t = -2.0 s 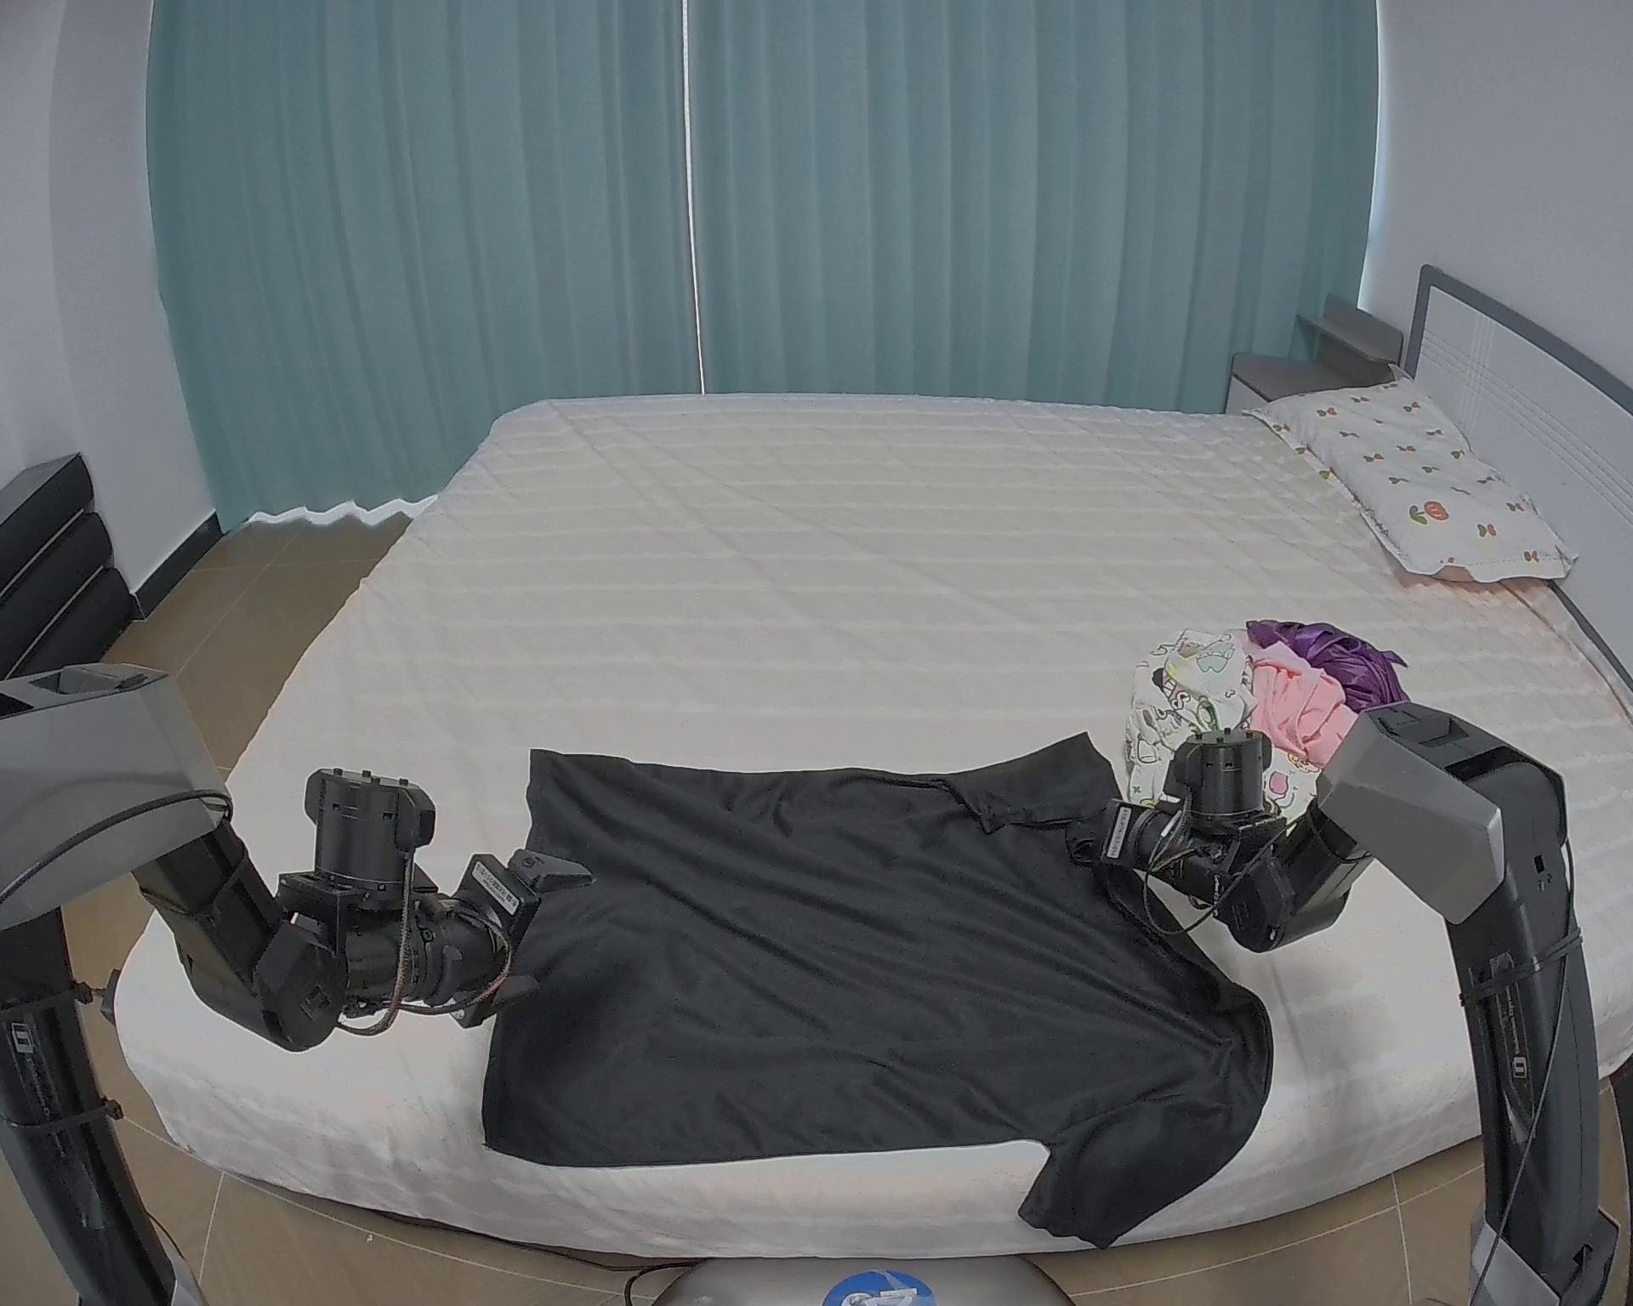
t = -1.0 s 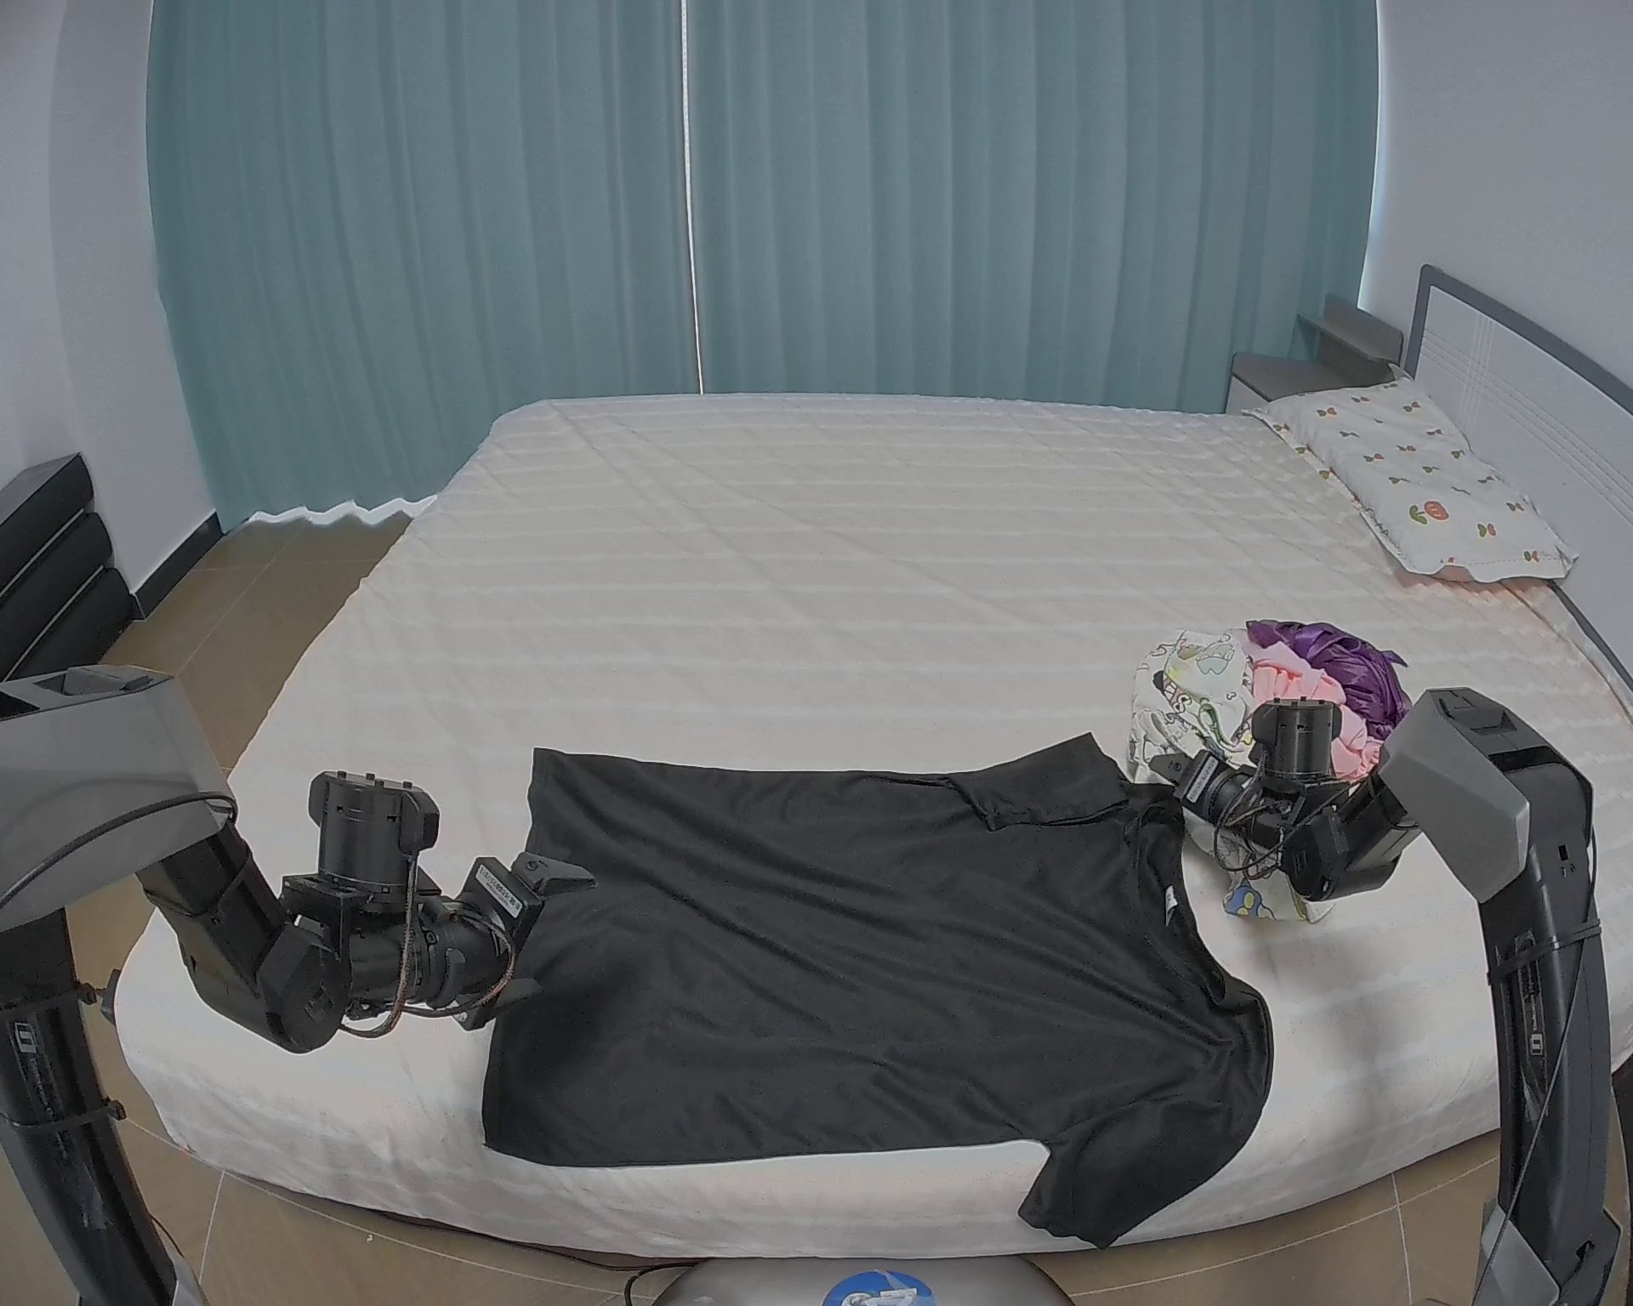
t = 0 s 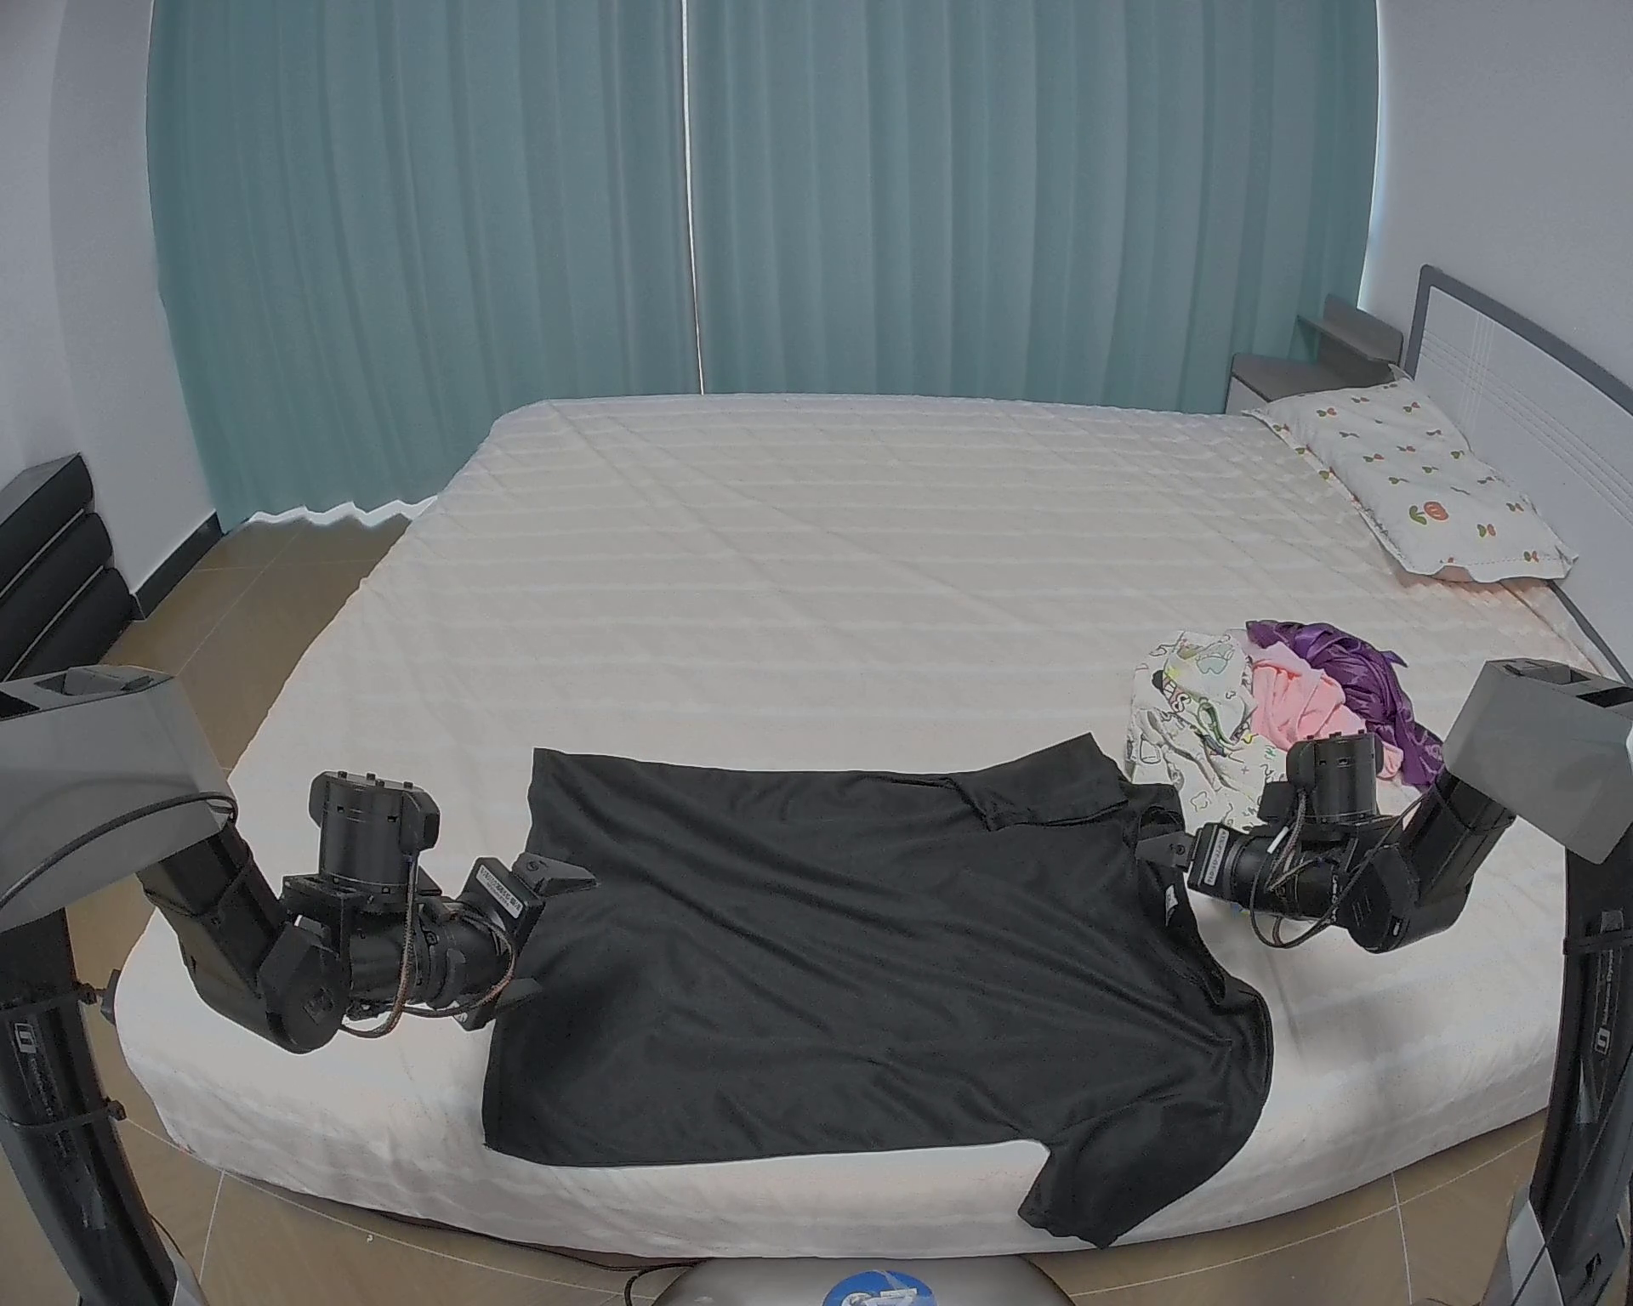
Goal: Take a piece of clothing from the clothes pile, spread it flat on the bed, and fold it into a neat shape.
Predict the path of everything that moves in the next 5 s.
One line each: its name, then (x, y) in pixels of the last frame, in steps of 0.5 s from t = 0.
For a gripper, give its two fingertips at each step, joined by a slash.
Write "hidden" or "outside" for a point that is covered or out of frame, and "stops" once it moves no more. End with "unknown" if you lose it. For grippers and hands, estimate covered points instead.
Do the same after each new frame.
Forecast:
black T-shirt: (867, 964) (868, 964) (873, 964) (873, 961) (875, 947) (878, 925) (880, 911) stops
robot's left gripper: (539, 981)/(592, 881) (538, 981)/(591, 880) (539, 981)/(591, 881) (539, 982)/(591, 882) (545, 1002)/(604, 905) (491, 1073)/(586, 1020) (482, 1081)/(581, 1043) (485, 1080)/(588, 1056) (524, 1072)/(536, 1069) (514, 1023)/(520, 1021) (519, 981)/(524, 976)
robot's right gripper: (1144, 849)/(1221, 877) (1178, 887)/(1191, 891) (1225, 867)/(1229, 868) (1194, 846)/(1263, 879) (1215, 866)/(1285, 908) (1245, 880)/(1305, 932) (1239, 921)/(1298, 972) (1238, 921)/(1297, 973) (1236, 922)/(1295, 974) (1223, 944)/(1283, 993) (1203, 946)/(1266, 992)

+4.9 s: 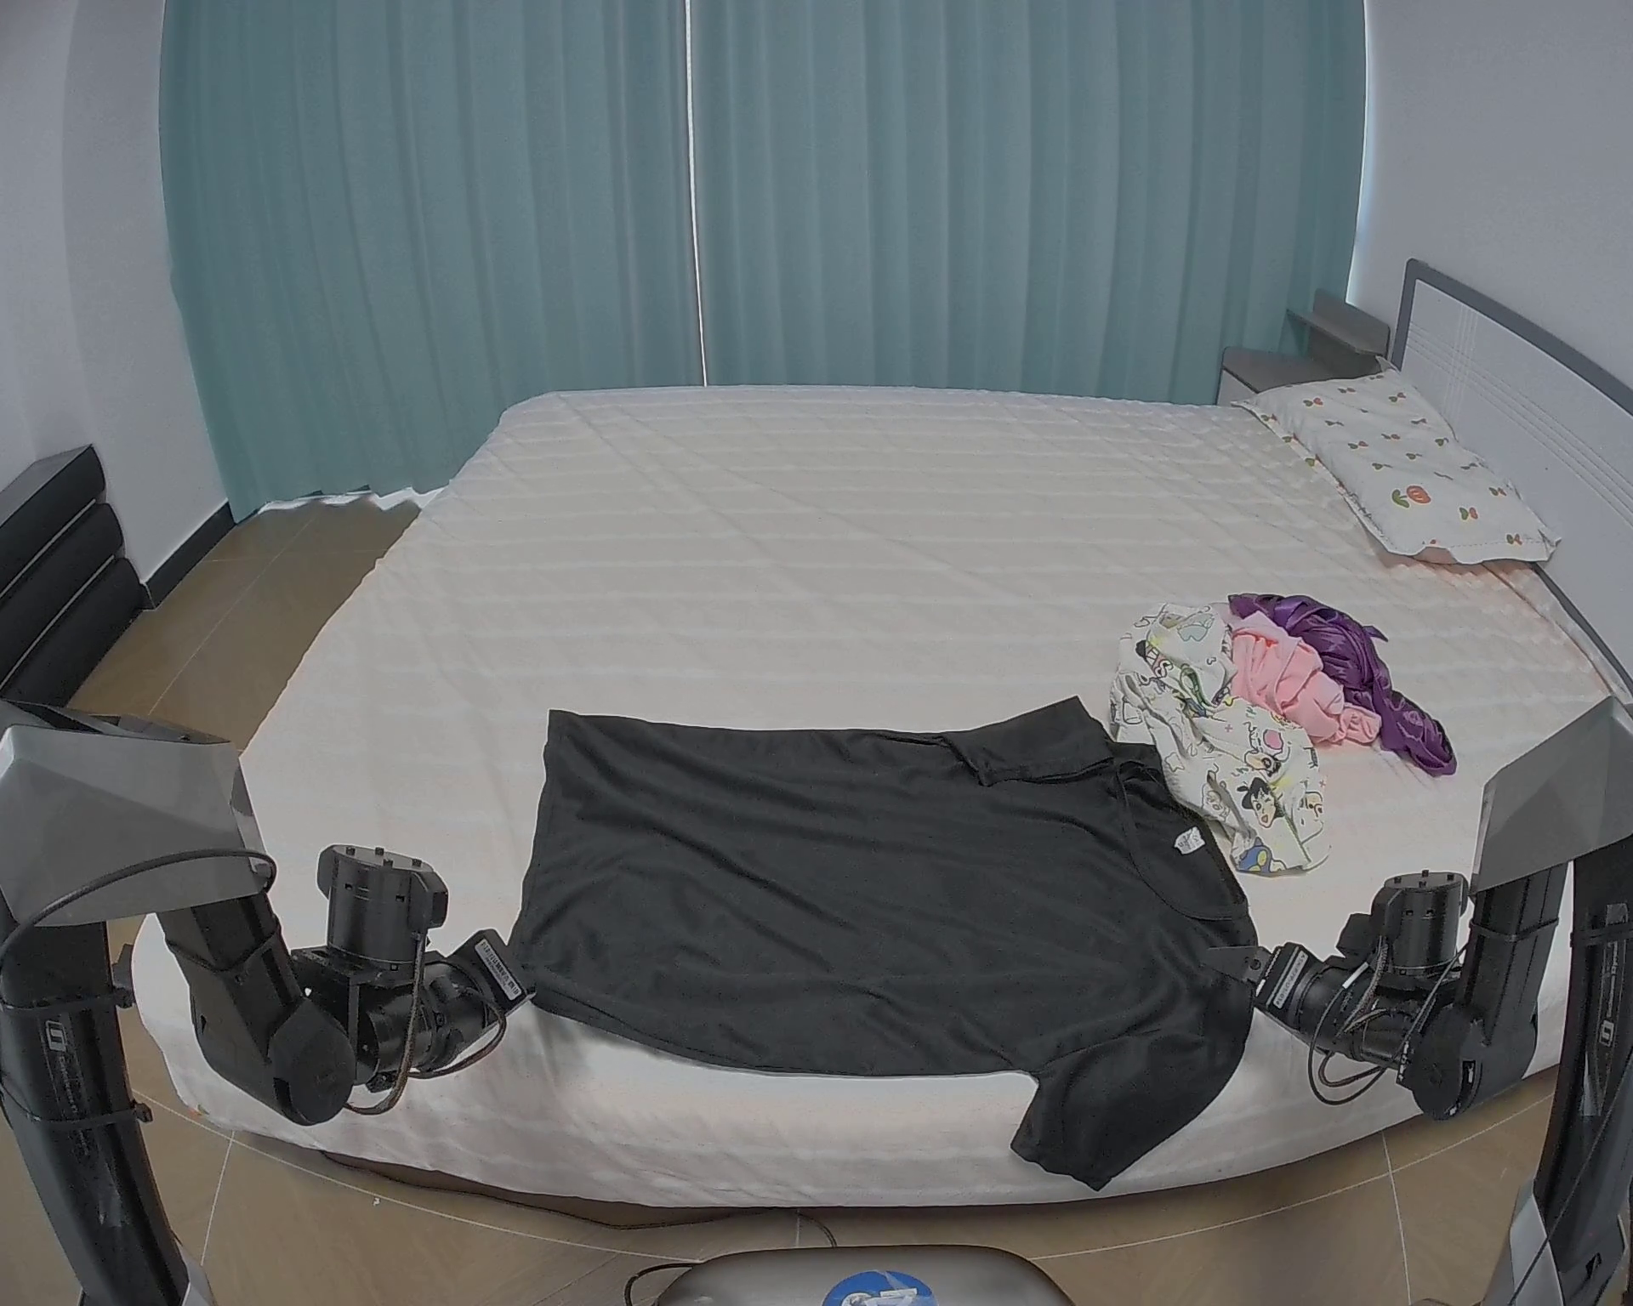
robot's left gripper: (518, 983)/(523, 979) (516, 977)/(521, 972) (510, 987)/(515, 982) (499, 991)/(503, 986) (500, 996)/(504, 991) (501, 1001)/(506, 996) (503, 1001)/(507, 996) (503, 1002)/(508, 997) (503, 1001)/(508, 996) (503, 1003)/(507, 998) (490, 1011)/(495, 1008)
robot's right gripper: (1210, 949)/(1272, 996) (1190, 949)/(1256, 987) (1215, 930)/(1219, 932) (1194, 852)/(1200, 855) (1158, 828)/(1224, 865) (1203, 924)/(1271, 963) (1151, 1075)/(1232, 1081) (1133, 1079)/(1211, 1083) (1126, 1070)/(1202, 1074) (1187, 1062)/(1191, 1062) (1272, 1065)/(1275, 1066)

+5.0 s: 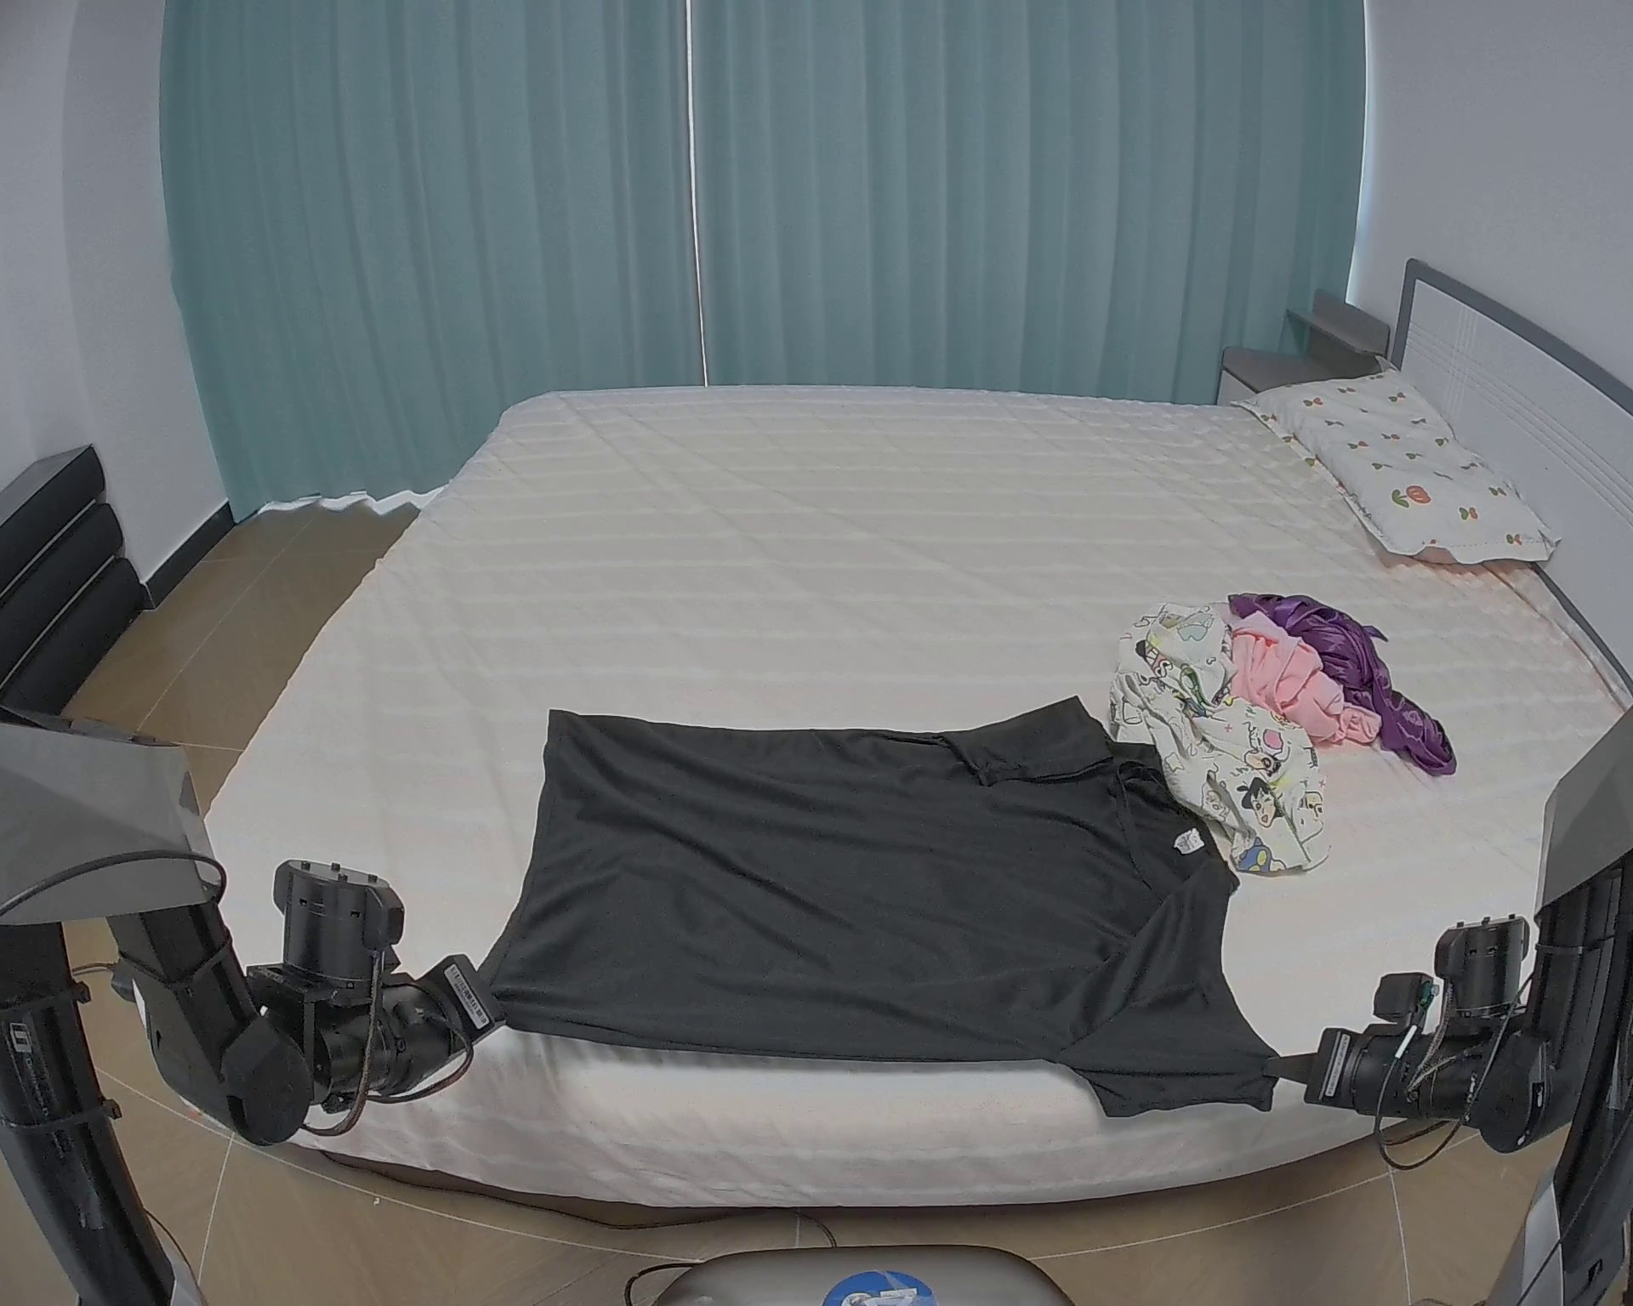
black T-shirt: (883, 900) (883, 923) (878, 977) (870, 1008) (870, 977) (870, 941) stops
robot's left gripper: (488, 1015)/(493, 1012) (478, 1076)/(485, 1074) (468, 1177)/(476, 1177) (461, 1221)/(469, 1222) (463, 1125)/(470, 1125) (454, 1046)/(462, 1044) (456, 1076)/(463, 1074) (460, 1034)/(467, 1031) (497, 989)/(503, 986) (509, 984)/(515, 981) (510, 980)/(516, 977)
robot's right gripper: (1273, 1069)/(1277, 1069) (1293, 1136)/(1297, 1136) (1331, 1124)/(1335, 1123) (1345, 1122)/(1349, 1122) (1346, 1054)/(1350, 1054) (1334, 961)/(1337, 961) (1319, 936)/(1323, 936) (1292, 898)/(1296, 899) (1265, 878)/(1269, 879) (1233, 875)/(1237, 876) (1193, 882)/(1221, 891)

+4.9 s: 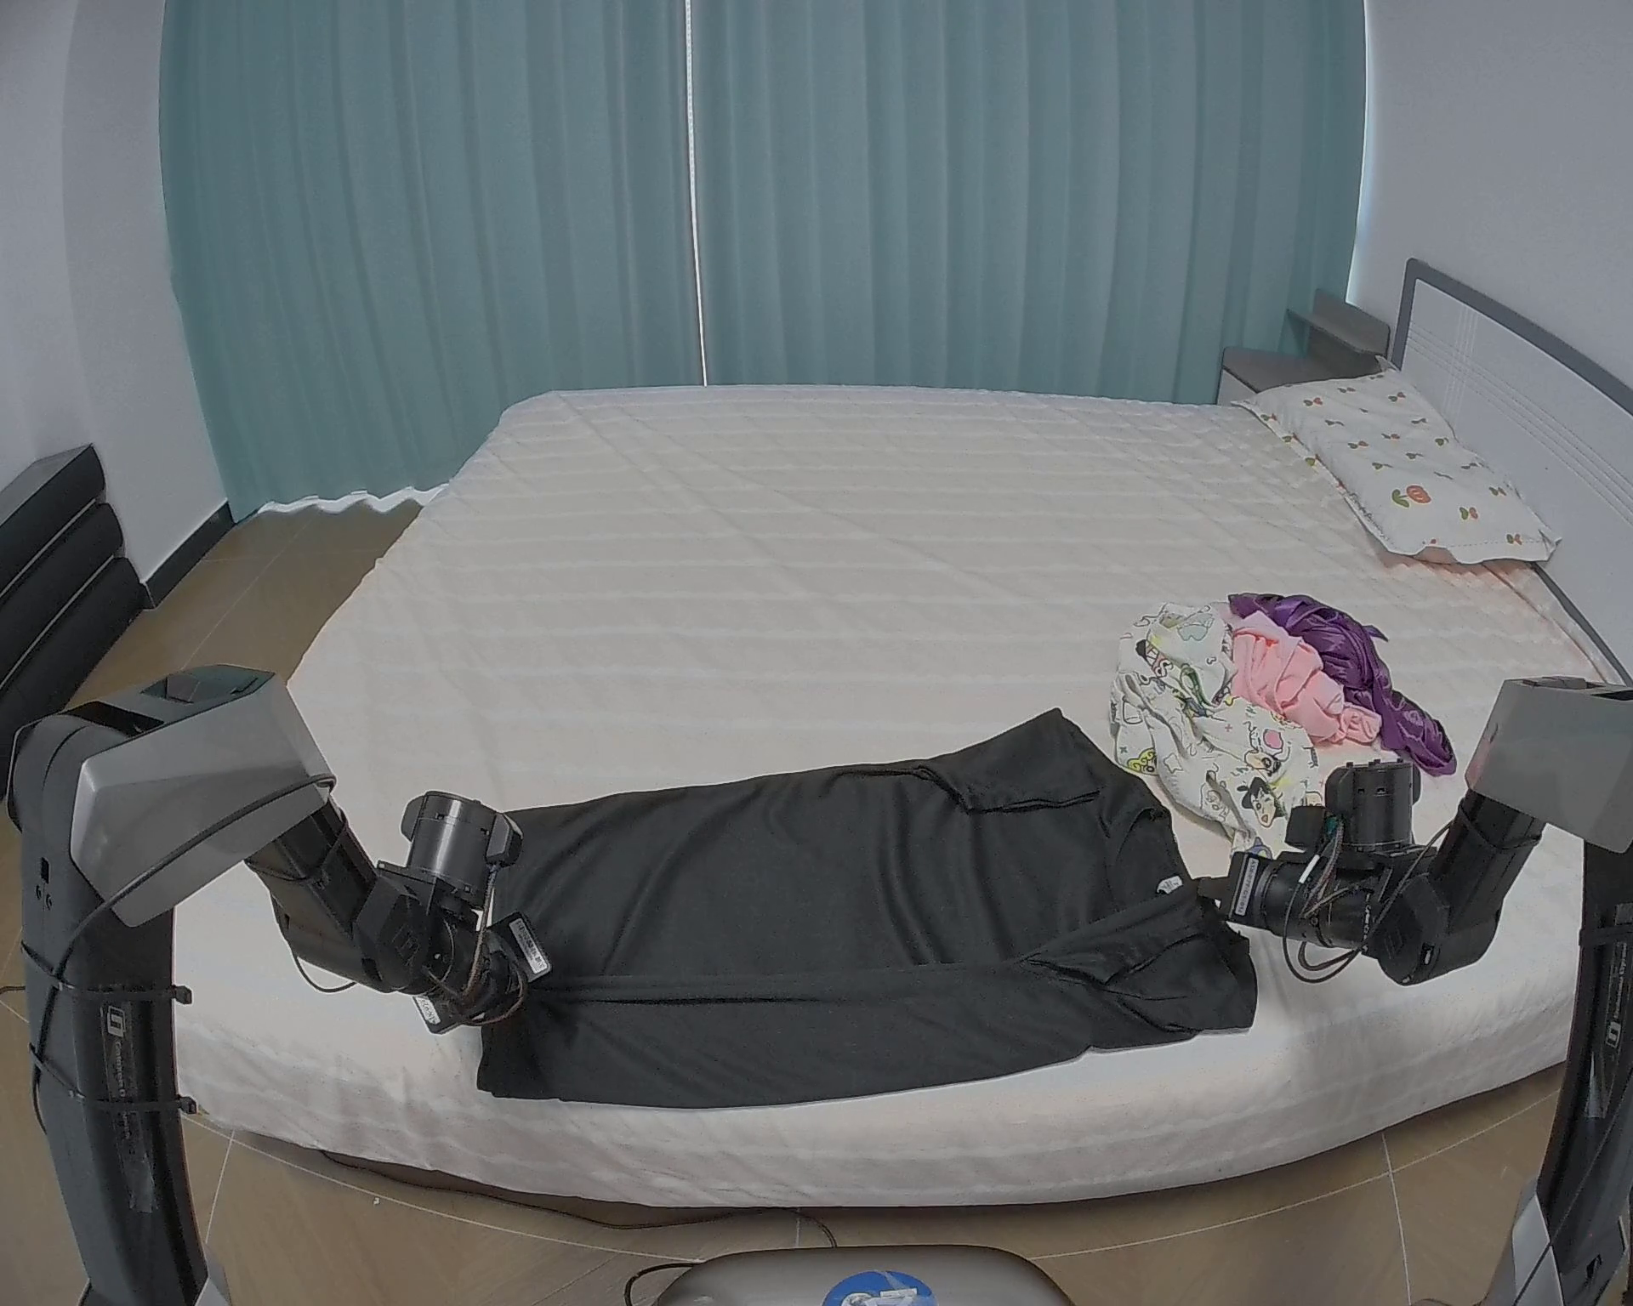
robot's left gripper: (509, 983)/(515, 980) (477, 996)/(544, 951) (489, 969)/(539, 865) (480, 919)/(512, 806) stops
robot's right gripper: (1204, 883)/(1213, 885) (1184, 833)/(1247, 885) (1155, 849)/(1217, 915) (1110, 879)/(1178, 943) (1110, 897)/(1156, 938) (1148, 917)/(1153, 921) (1163, 908)/(1167, 912) (1151, 968)/(1185, 984) (1145, 927)/(1232, 974) (1155, 918)/(1234, 973) (1156, 909)/(1228, 965)

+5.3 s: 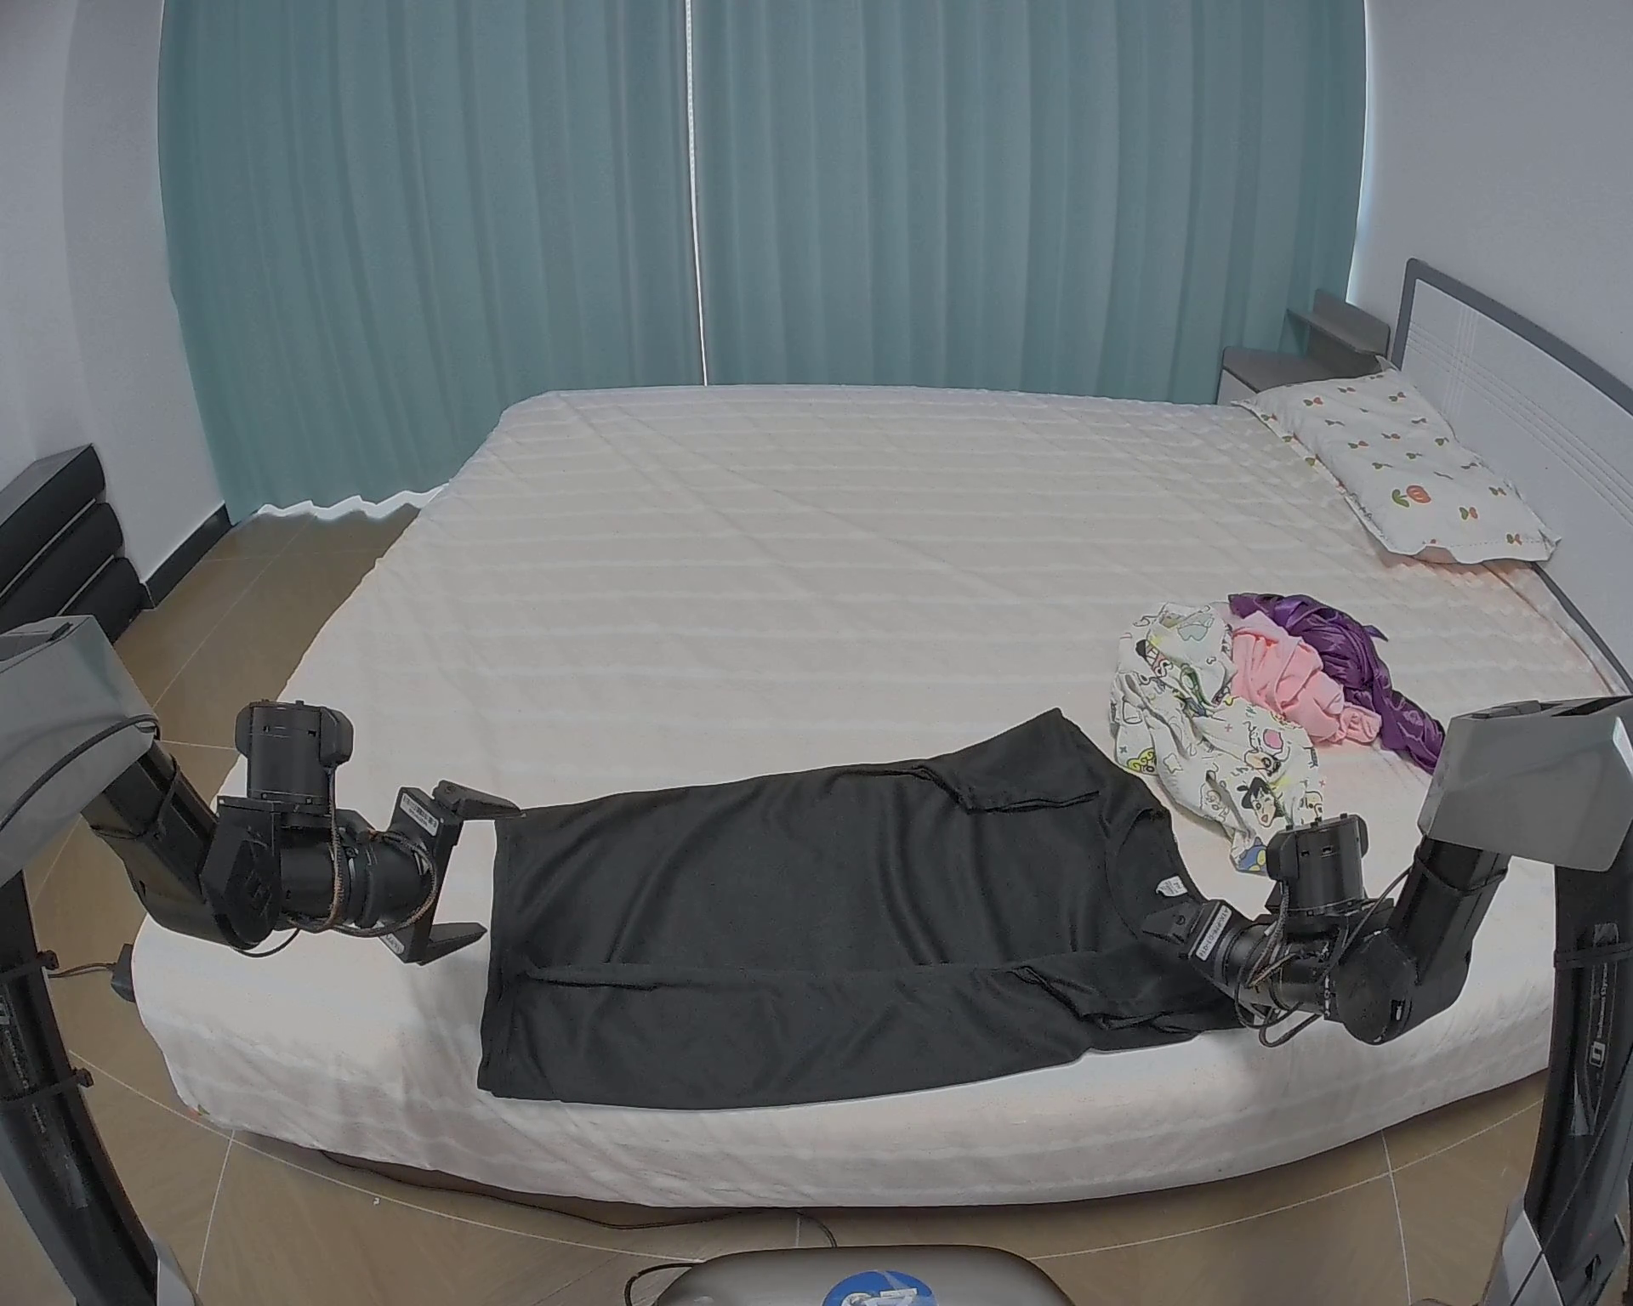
robot's right gripper: (1152, 922)/(1221, 973) (1196, 951)/(1200, 954) (1225, 963)/(1229, 965) (1189, 929)/(1267, 970) (1073, 934)/(1151, 997) (1035, 952)/(1114, 1016) (1063, 983)/(1087, 1003) (1078, 998)/(1083, 1001) (1081, 1003)/(1086, 1006) (1029, 993)/(1116, 1045) (1038, 893)/(1111, 965)

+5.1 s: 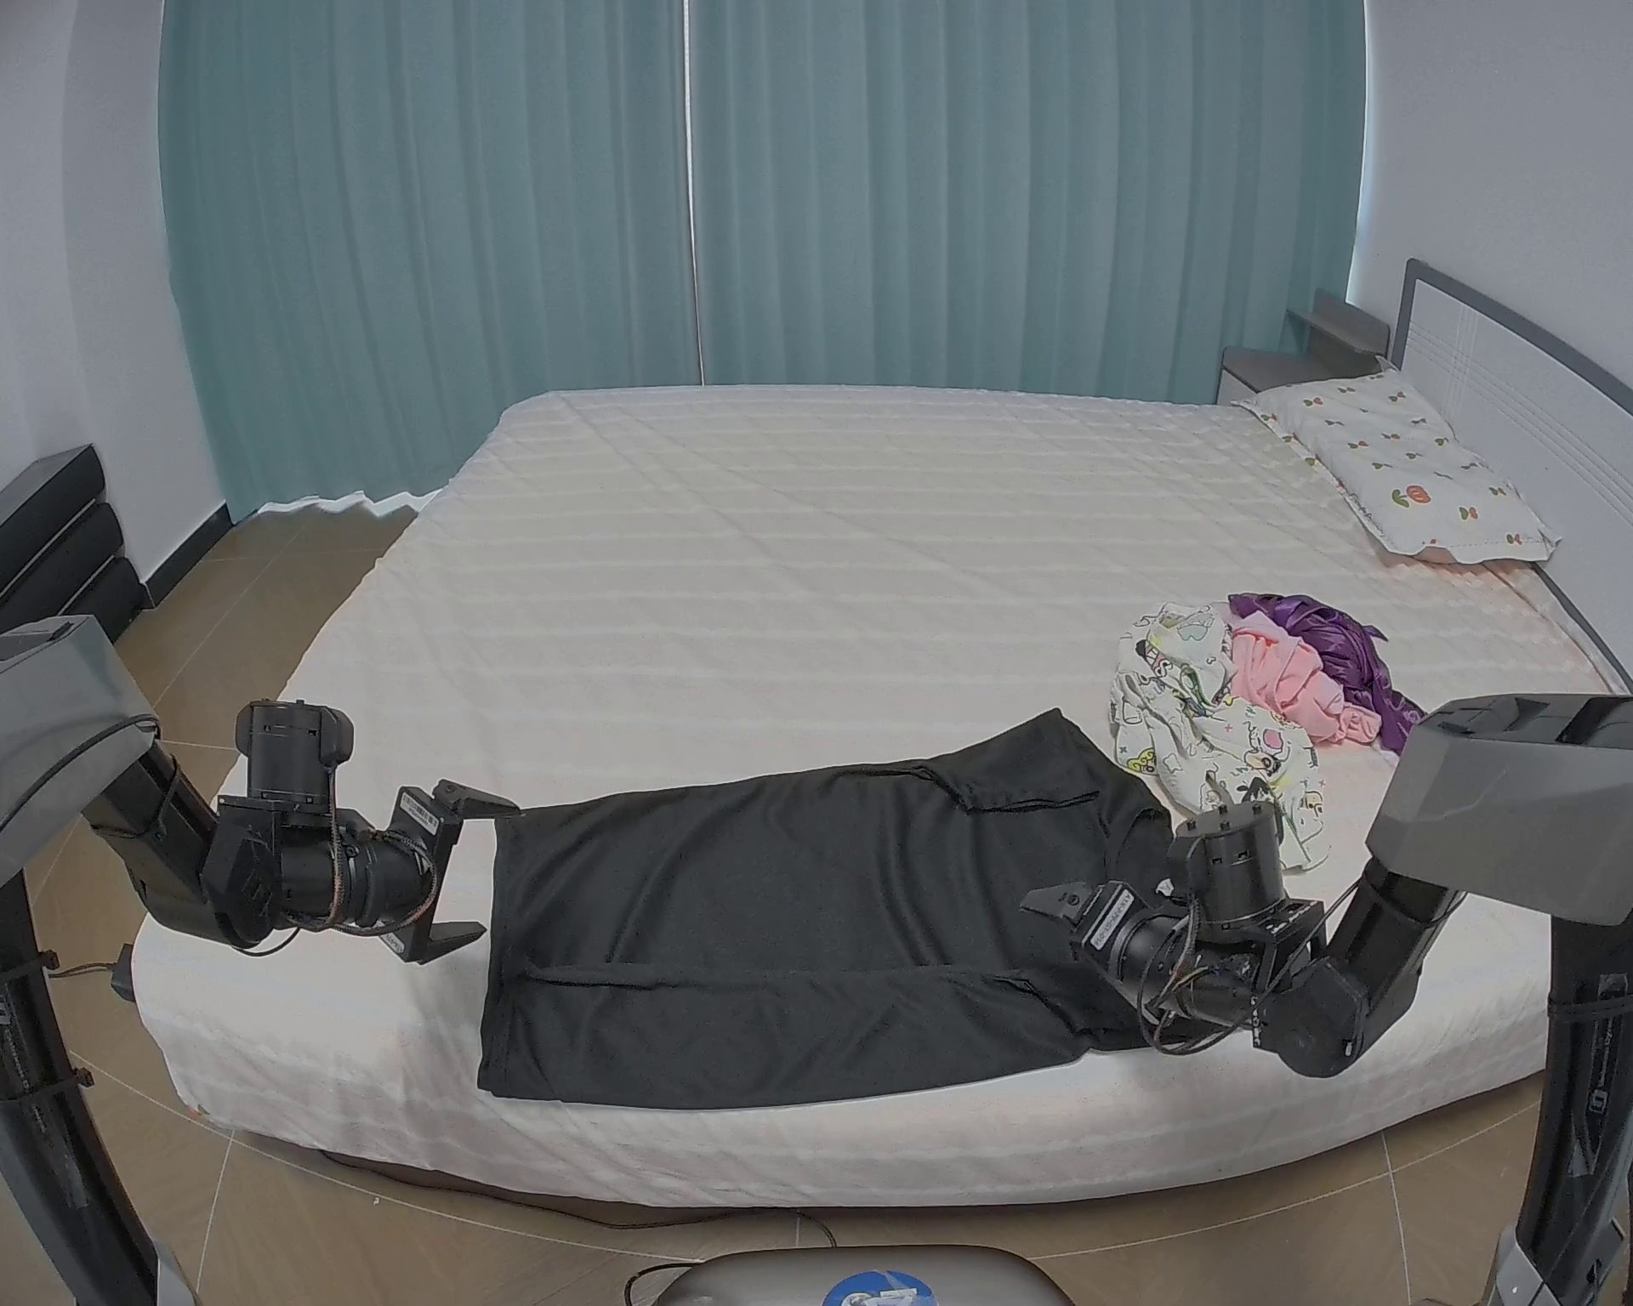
black T-shirt: (867, 934) (867, 934) (867, 934) (865, 993) (865, 1007) (863, 1001) stops
robot's left gripper: (483, 925)/(517, 813) (484, 925)/(518, 813) (485, 927)/(520, 816) (486, 928)/(522, 817) (480, 935)/(523, 829) (451, 879)/(505, 786) (464, 860)/(536, 795) (477, 876)/(545, 819) (507, 871)/(512, 868) (492, 849)/(496, 844) (487, 852)/(492, 847)
robot's right gripper: (1025, 900)/(1098, 969) (1012, 957)/(1092, 1016) (1077, 875)/(1148, 944) (1096, 866)/(1165, 935) (1099, 873)/(1168, 941) (1099, 882)/(1170, 946) (1095, 886)/(1168, 949) (1095, 885)/(1167, 948) (1108, 867)/(1179, 931) (1133, 783)/(1210, 825) (1039, 799)/(1117, 832)

